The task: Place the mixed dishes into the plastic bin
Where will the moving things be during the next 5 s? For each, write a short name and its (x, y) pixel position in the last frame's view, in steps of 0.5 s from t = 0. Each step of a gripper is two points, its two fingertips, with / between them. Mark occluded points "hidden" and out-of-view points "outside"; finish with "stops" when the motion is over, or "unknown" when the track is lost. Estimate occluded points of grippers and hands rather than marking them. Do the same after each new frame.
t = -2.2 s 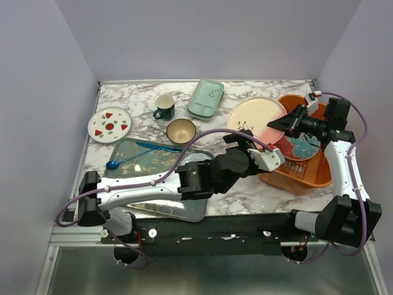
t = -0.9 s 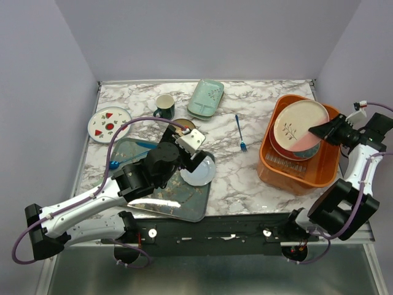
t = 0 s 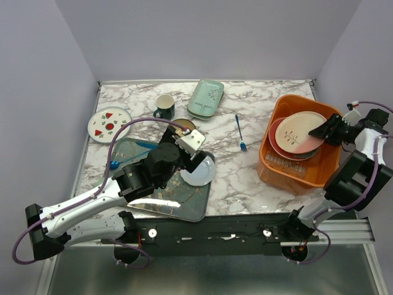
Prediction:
robot's right gripper: (309, 132)/(315, 137) (303, 135)/(314, 141) (300, 136)/(313, 142) (299, 135)/(314, 140) (298, 134)/(316, 138) (300, 135)/(317, 138) (301, 136)/(320, 139) (302, 136)/(320, 139) (305, 135)/(324, 137) (303, 140)/(321, 142) (302, 141)/(320, 143)

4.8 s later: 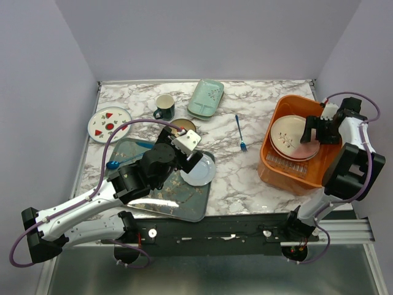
robot's left gripper: (175, 135)/(195, 151) (175, 135)/(194, 151) (174, 135)/(193, 150) (158, 128)/(180, 139) (149, 135)/(171, 139) (142, 136)/(161, 133) (125, 133)/(136, 120) (108, 138)/(114, 123) (106, 143)/(109, 135) (107, 145)/(109, 136) (107, 137)/(107, 136)
robot's right gripper: (302, 142)/(320, 143) (304, 141)/(322, 142) (311, 136)/(332, 135) (299, 131)/(319, 125) (286, 136)/(302, 129) (283, 139)/(298, 131) stops

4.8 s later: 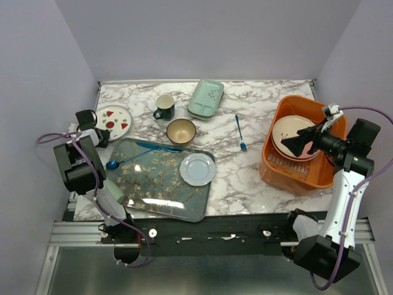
white watermelon-pattern plate: (111, 123) (113, 121) (116, 120) (117, 116) (116, 109) (131, 104) (161, 103) (194, 108) (218, 116) (227, 120) (230, 120)
robot's left gripper: (107, 142)/(108, 137) (108, 136)/(108, 135) (108, 129)/(108, 128) (106, 128)/(106, 127) (105, 122)/(105, 121) (116, 116)/(116, 116) (147, 115)/(147, 115) (176, 117)/(177, 117) (200, 127)/(200, 126) (206, 128)/(206, 127) (208, 129)/(208, 128)
robot's right gripper: (283, 140)/(297, 132) (282, 140)/(297, 132) (282, 140)/(297, 132) (282, 140)/(297, 132) (282, 140)/(297, 132) (282, 140)/(294, 132) (261, 139)/(268, 130) (241, 128)/(247, 127) (241, 118)/(251, 124) (242, 119)/(252, 127) (244, 121)/(250, 126)

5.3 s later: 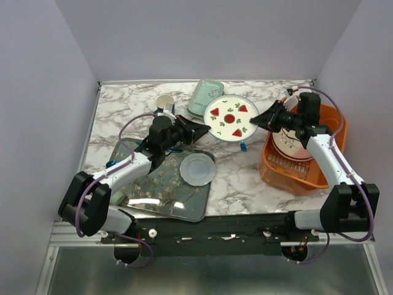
white watermelon-pattern plate: (232, 117) (243, 114) (262, 113) (275, 121) (284, 127) (291, 132) (300, 136) (305, 138) (302, 136) (301, 133) (299, 134)
robot's left gripper: (210, 127)/(210, 126) (209, 130)/(215, 122) (162, 121)/(177, 118) (142, 132)/(162, 134) (138, 134)/(159, 137) stops
robot's right gripper: (250, 121)/(251, 122) (264, 119)/(264, 119) (282, 117)/(282, 117) (298, 123)/(298, 123) (306, 130)/(306, 130) (313, 135)/(313, 135) (323, 139)/(323, 139) (325, 142)/(325, 142) (322, 136)/(323, 136) (318, 132)/(323, 134) (312, 132)/(321, 135)

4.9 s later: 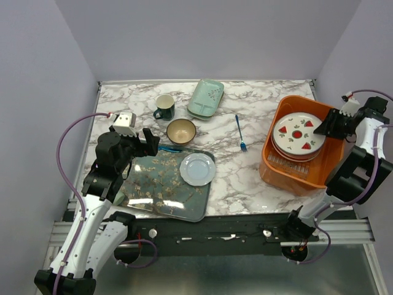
robot's left gripper: (137, 134)/(158, 137) (137, 134)/(158, 137) (137, 134)/(158, 137) (136, 134)/(158, 137) (135, 134)/(157, 136) (138, 134)/(159, 137) (146, 134)/(166, 140) (161, 134)/(177, 137) (188, 124)/(205, 125) (202, 106)/(221, 107) (196, 91)/(207, 92)
robot's right gripper: (313, 131)/(321, 134) (309, 136)/(318, 138) (306, 136)/(318, 138) (306, 133)/(322, 136) (311, 130)/(331, 132) (307, 127)/(329, 126) (292, 124)/(308, 120) (283, 135)/(291, 130) stops

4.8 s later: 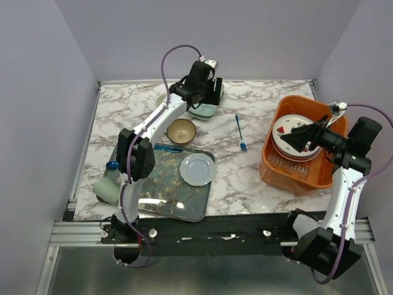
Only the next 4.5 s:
robot's left gripper: (204, 97)/(218, 99) (186, 94)/(193, 95) (188, 101)/(193, 102) (188, 101)/(191, 102) (189, 103)/(189, 103) (189, 102)/(191, 102) (192, 101)/(192, 101) (194, 101)/(194, 101) (195, 102)/(195, 102) (196, 105)/(196, 105)
robot's right gripper: (282, 136)/(291, 130) (282, 135)/(292, 130) (283, 135)/(292, 130) (283, 135)/(292, 130) (283, 134)/(292, 130) (283, 134)/(293, 130) (283, 134)/(293, 129) (283, 134)/(293, 129) (281, 135)/(291, 129) (245, 141)/(255, 125)

